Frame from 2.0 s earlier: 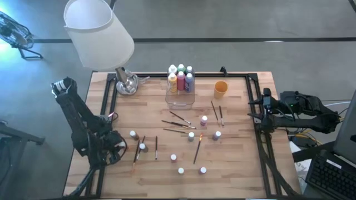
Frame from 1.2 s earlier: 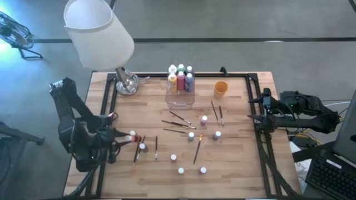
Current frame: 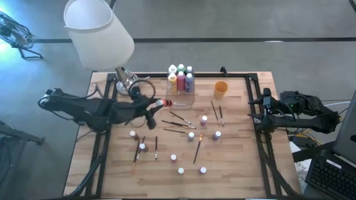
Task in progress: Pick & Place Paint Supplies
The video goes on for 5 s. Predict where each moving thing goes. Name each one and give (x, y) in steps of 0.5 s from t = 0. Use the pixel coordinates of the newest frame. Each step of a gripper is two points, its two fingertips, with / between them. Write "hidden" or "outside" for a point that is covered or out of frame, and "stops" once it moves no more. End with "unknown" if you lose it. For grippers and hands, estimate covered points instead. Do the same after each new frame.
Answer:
small red paint bottle: (164, 103) (172, 92) (172, 89) (173, 87) hidden hidden hidden hidden (171, 89) stops
robot's left gripper: (160, 98)/(162, 103) (168, 88)/(171, 92) (168, 82)/(171, 85) (169, 83)/(172, 86) (169, 85)/(172, 87) (169, 86)/(172, 88) (168, 84)/(172, 88) (167, 81)/(172, 85) (166, 83)/(171, 88) (158, 94)/(162, 100) (146, 107)/(150, 114)

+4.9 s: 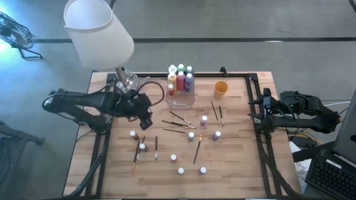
robot's left gripper: (148, 105)/(152, 112) (141, 119)/(145, 126) (135, 128)/(138, 135) (131, 136)/(133, 143) (130, 137)/(132, 145) (130, 137)/(132, 145) (125, 137)/(128, 143) (124, 136)/(128, 143) (126, 135)/(130, 142) (129, 133)/(132, 139) (129, 128)/(134, 134)

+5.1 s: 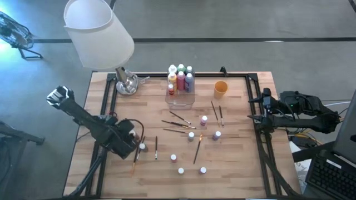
small brown paint bottle: (134, 135) (135, 136) (134, 135) (134, 134) (134, 134) (134, 134) (134, 134) (134, 134) (138, 132) (145, 128) (156, 119)
robot's left gripper: (128, 128)/(133, 134) (131, 130)/(135, 135) (130, 127)/(134, 133) (129, 126)/(133, 131) (130, 129)/(135, 134) (130, 130)/(135, 135) (131, 130)/(135, 135) (131, 130)/(135, 135) (132, 129)/(135, 133) (137, 125)/(139, 128) (155, 118)/(157, 123)

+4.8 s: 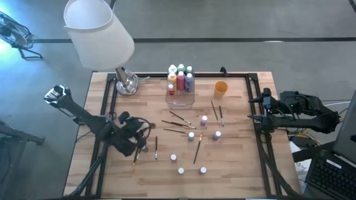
small brown paint bottle: (149, 126) (167, 108) (176, 95) (179, 90) (178, 89) (178, 88) hidden hidden hidden hidden hidden
robot's left gripper: (146, 122)/(149, 126) (164, 105)/(167, 109) (170, 89)/(173, 93) (177, 83)/(180, 86) (174, 81)/(177, 84) (172, 82)/(175, 84) (174, 84)/(177, 87) stops

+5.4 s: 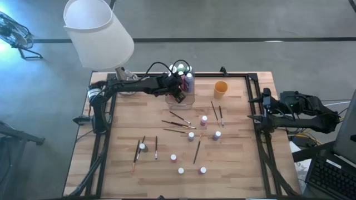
robot's left gripper: (176, 85)/(179, 88) (175, 82)/(179, 88) (176, 86)/(180, 91) (179, 106)/(182, 111) (173, 125)/(175, 131) (163, 136)/(164, 141) (148, 146)/(146, 150) (142, 135)/(140, 139) (142, 119)/(143, 123) stops
robot's right gripper: (247, 116)/(248, 102) (247, 116)/(248, 102) (247, 116)/(248, 102) (247, 116)/(248, 102) (247, 116)/(248, 102) (247, 115)/(247, 101) (246, 106)/(246, 93) (242, 107)/(243, 93) (234, 115)/(233, 101) (226, 116)/(226, 103) (221, 117)/(222, 104)

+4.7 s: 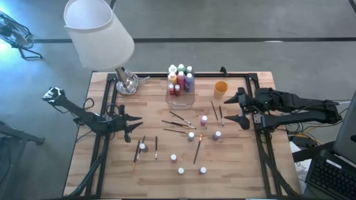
small magenta paint bottle: (204, 121) (204, 121) (204, 121) (204, 121) (204, 121) (204, 121) (204, 120) (203, 119) (197, 110) (191, 97) (184, 91)
robot's right gripper: (224, 117)/(224, 103) (218, 119)/(220, 107) (211, 120)/(213, 109) (204, 123)/(207, 112) (202, 122)/(204, 113) (202, 121)/(203, 114) (202, 120)/(203, 115) (202, 119)/(203, 115) (196, 112)/(196, 107) (192, 96)/(193, 92) (183, 90)/(185, 86)

